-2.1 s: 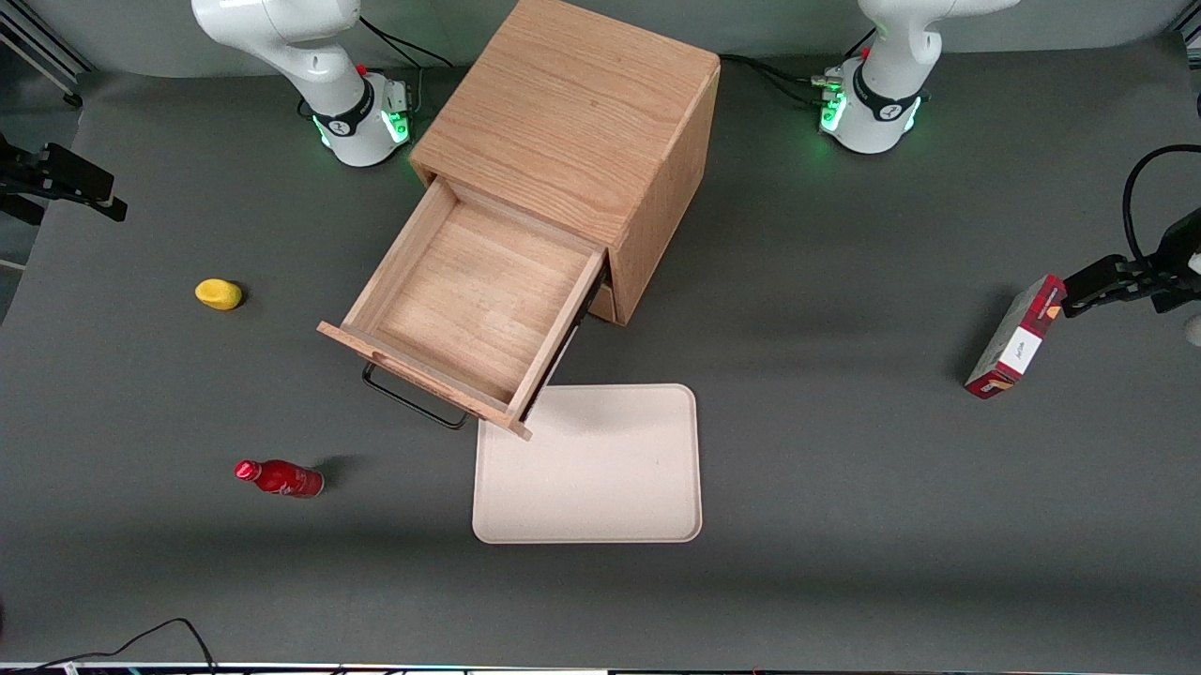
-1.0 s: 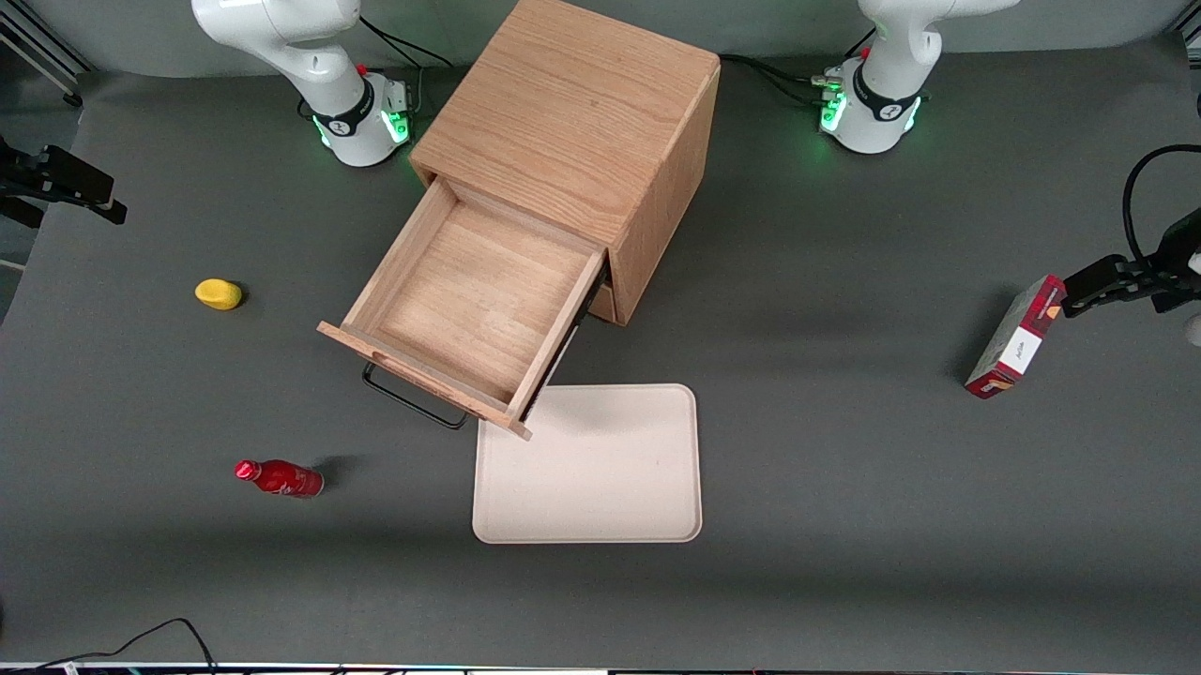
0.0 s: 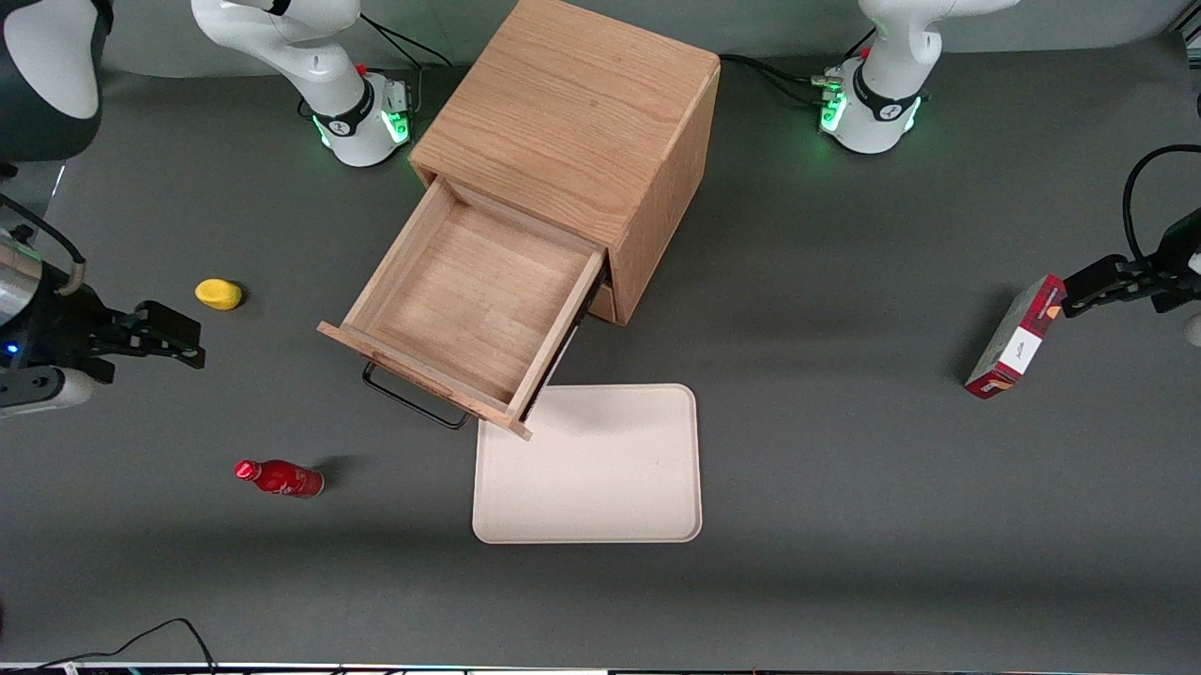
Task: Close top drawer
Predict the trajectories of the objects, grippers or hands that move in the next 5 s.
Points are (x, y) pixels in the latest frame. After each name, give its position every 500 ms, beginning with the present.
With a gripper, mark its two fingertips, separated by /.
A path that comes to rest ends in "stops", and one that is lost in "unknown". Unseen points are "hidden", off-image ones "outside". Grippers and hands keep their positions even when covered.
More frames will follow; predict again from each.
wooden top drawer: (473, 304) (473, 304) (473, 304) (473, 304) (473, 304) (473, 304) (473, 304) (473, 304) (475, 300) (484, 284) (499, 261)
gripper: (119, 376)/(202, 362) (185, 377)/(265, 346) (217, 405)/(275, 343) (228, 429)/(282, 364) (329, 446)/(370, 388) (356, 449)/(393, 395) (365, 450)/(401, 400) (368, 442)/(405, 396) (372, 427)/(409, 384) (381, 403)/(419, 364) (406, 376)/(445, 340)

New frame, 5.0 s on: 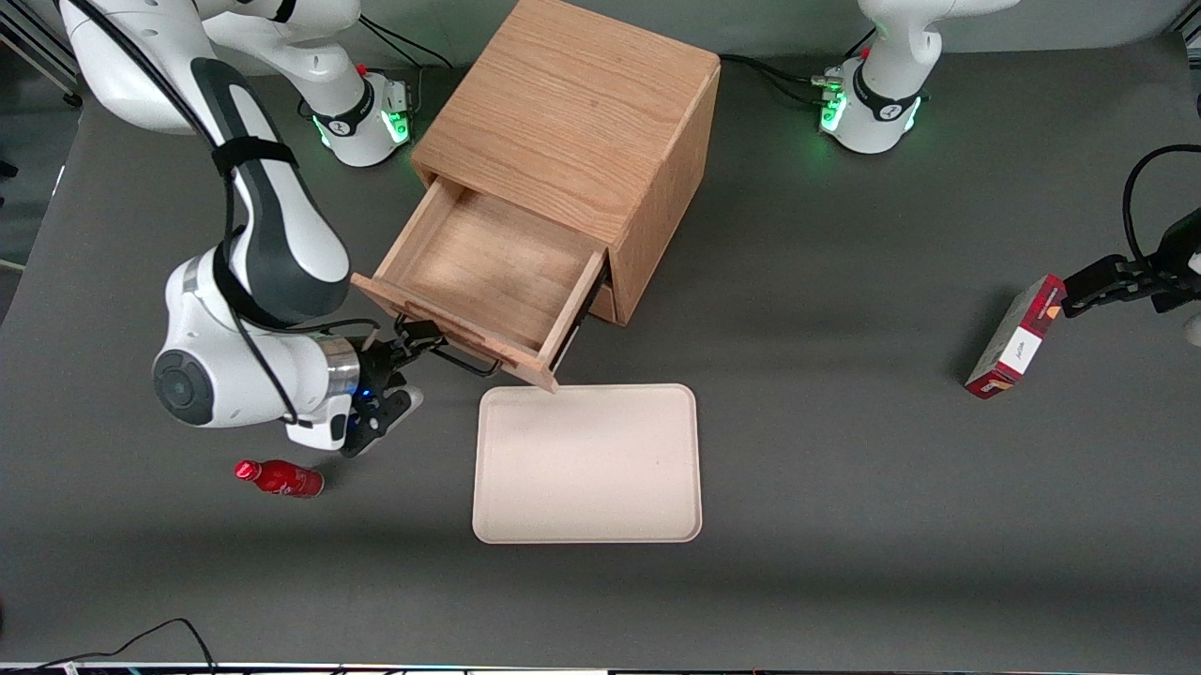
wooden top drawer: (499, 261) (513, 237) (521, 223) (527, 212) (536, 199) (544, 185) (549, 178) (553, 172) stops
gripper: (407, 375)/(446, 339) (418, 344)/(458, 309) (421, 314)/(461, 278) (434, 306)/(474, 271) (439, 291)/(479, 257) (451, 273)/(490, 241) (463, 261)/(500, 230) (468, 249)/(504, 219) (468, 246)/(506, 216) (435, 262)/(478, 222) (298, 184)/(370, 157)

